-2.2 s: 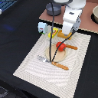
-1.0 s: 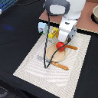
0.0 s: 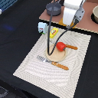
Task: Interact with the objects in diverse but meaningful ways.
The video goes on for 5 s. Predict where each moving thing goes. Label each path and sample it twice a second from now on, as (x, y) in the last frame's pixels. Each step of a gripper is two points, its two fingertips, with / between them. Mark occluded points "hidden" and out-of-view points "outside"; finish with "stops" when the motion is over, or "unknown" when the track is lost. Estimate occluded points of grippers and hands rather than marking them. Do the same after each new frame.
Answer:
golden toy bread loaf: (67, 23) (64, 30) (59, 38) (50, 48) (40, 59) (31, 71) (30, 73) stops
gripper: (69, 24)/(71, 19) (64, 30)/(68, 25) (57, 40)/(61, 34) (47, 49)/(53, 43) (37, 62)/(44, 55) (27, 75)/(34, 68) (26, 76)/(36, 64) (37, 67)/(41, 53) (48, 57)/(45, 44) (55, 47)/(50, 36) (58, 39)/(52, 30)

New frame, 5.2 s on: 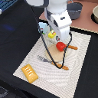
yellow butter box: (53, 33) (53, 33) (53, 33) (53, 33) (54, 33) (55, 34) (57, 35) (62, 37) (67, 38) (71, 39) (71, 39)
gripper: (57, 37)/(51, 28) (56, 33)/(50, 25) (56, 30)/(49, 23) (58, 31)/(50, 24) (58, 34)/(51, 27) (58, 34)/(53, 30) (62, 34)/(59, 31) (70, 35)/(66, 33) (74, 38)/(71, 35) (81, 31)/(73, 25) (84, 18)/(73, 12)

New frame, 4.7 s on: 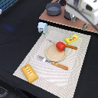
light blue milk carton: (43, 28) (43, 28) (43, 28) (43, 28) (43, 28) (43, 28) (43, 28) (42, 28) (41, 28) stops
gripper: (84, 26)/(74, 19) (82, 15)/(71, 9) (76, 10)/(64, 6) (69, 11)/(58, 6) (62, 16)/(51, 11) (56, 20)/(46, 14) (51, 22)/(42, 16) (47, 22)/(38, 16) (45, 22)/(36, 17) (44, 25)/(35, 19) (44, 24)/(33, 20)

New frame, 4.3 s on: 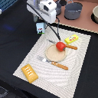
light blue milk carton: (40, 28) (40, 28) (40, 28) (40, 28) (40, 28) (40, 28) (40, 25) (38, 20) (34, 21) (29, 26) (27, 29)
gripper: (44, 24)/(35, 18) (44, 24)/(34, 20) (44, 22)/(32, 21) (44, 21)/(32, 22) (42, 21)/(35, 22) (41, 21)/(35, 22) (43, 18)/(35, 18) (42, 13)/(35, 10) (38, 16)/(34, 11) (31, 23)/(29, 17) (26, 26)/(28, 20)

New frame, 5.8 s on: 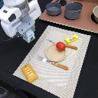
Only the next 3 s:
light blue milk carton: (29, 36) (34, 39) (38, 42) (37, 43) (37, 45) stops
gripper: (25, 34)/(31, 28) (29, 37)/(36, 33) (33, 40)/(41, 37) (32, 43)/(41, 40) (30, 45)/(39, 43) (28, 42)/(42, 39) (30, 26)/(45, 21)

